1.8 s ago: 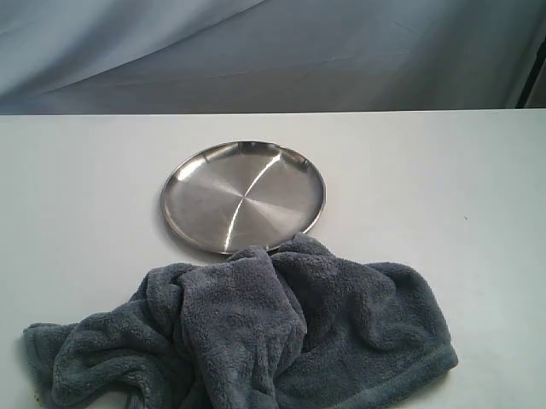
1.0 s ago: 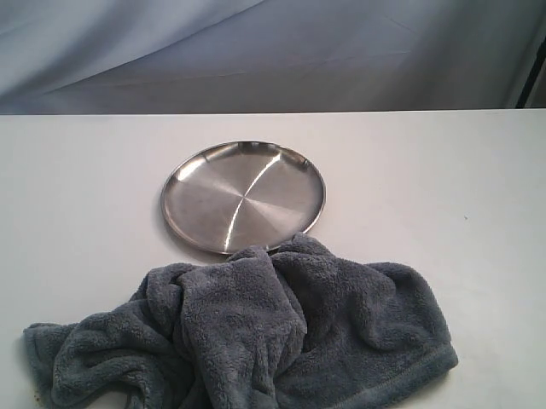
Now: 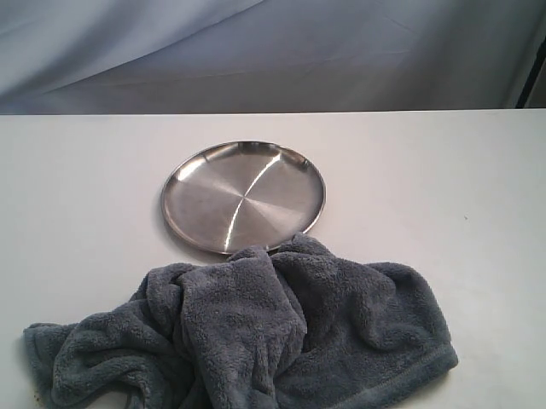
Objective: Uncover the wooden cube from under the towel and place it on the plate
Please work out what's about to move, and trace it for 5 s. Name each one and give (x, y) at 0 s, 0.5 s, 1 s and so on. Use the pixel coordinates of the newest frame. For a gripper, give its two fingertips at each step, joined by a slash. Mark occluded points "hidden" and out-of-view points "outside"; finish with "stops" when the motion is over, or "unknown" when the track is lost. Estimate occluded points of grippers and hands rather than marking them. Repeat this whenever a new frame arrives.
robot's left gripper: outside outside outside (22, 261)/(23, 262) (113, 374)/(113, 374) outside (317, 328)/(317, 328) (219, 193)/(219, 193) (136, 201)/(136, 201) (122, 305)/(122, 305) (76, 385)/(76, 385)

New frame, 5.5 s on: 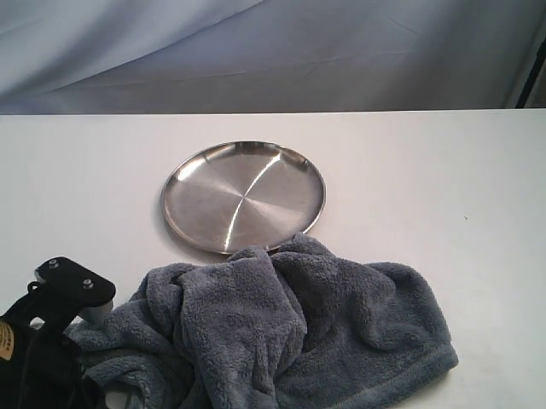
grey towel: (254, 331) (254, 331) (254, 331) (254, 330) (256, 329) (264, 319) (290, 291) (328, 256) (360, 253) (408, 259) (426, 274)
robot's left gripper: outside (95, 398)/outside outside outside (126, 385)/(130, 391) (175, 257)/(180, 261) (256, 133)/(262, 137) (335, 23)/(343, 26) (436, 3)/(444, 5) outside outside

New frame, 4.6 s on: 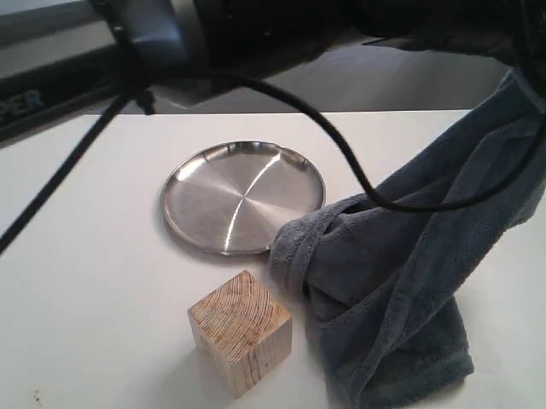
grey towel: (418, 260) (428, 277) (435, 290) (438, 294) stops
robot's left gripper: outside outside (490, 165)/(543, 225) (413, 133)/(452, 161) (399, 111)/(399, 111) (275, 233)/(275, 234) (189, 289)/(214, 318) (187, 270)/(244, 338) (208, 279)/(264, 343) (217, 275)/(271, 340) (229, 281)/(281, 349)

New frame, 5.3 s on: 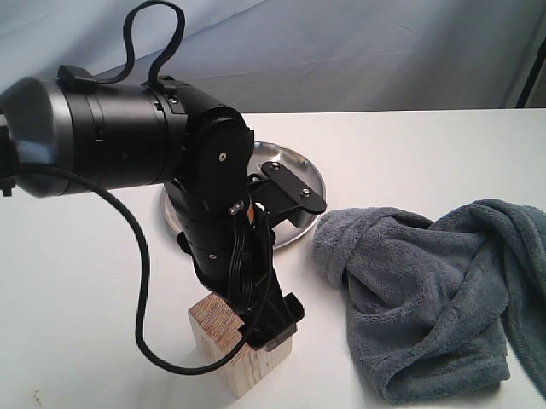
wooden cube: (240, 332) (240, 332) (240, 333) (241, 333) (241, 333) (240, 333) (240, 333) (240, 298) (241, 239) (246, 194) (243, 194)
robot's left gripper: (227, 278)/(277, 347) (226, 291)/(274, 360) (223, 306)/(270, 375) (224, 317)/(270, 385) (228, 315)/(273, 381) (228, 315)/(273, 381) (231, 319)/(270, 376) (231, 298)/(269, 356) (258, 230)/(303, 278) (231, 185)/(281, 213) (214, 184)/(260, 202)

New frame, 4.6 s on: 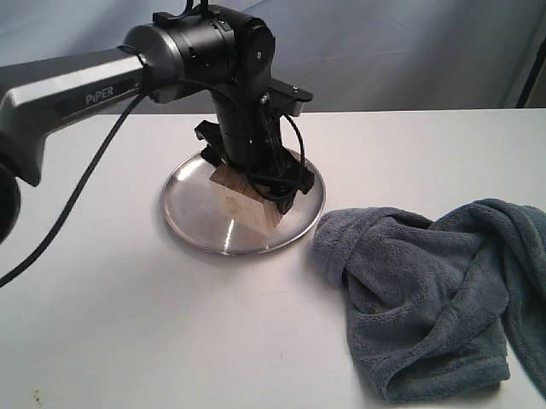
wooden cube: (251, 195) (241, 194) (231, 193) (225, 192) (224, 191) (221, 186) stops
robot's left gripper: (239, 183)/(287, 209) (211, 182)/(257, 199) (210, 187)/(255, 205) (208, 188)/(257, 203) (201, 177)/(253, 195) (201, 122)/(253, 140) (187, 105)/(187, 105) (138, 102)/(138, 102) (73, 125)/(73, 125) (34, 154)/(34, 154) (1, 187)/(1, 187)

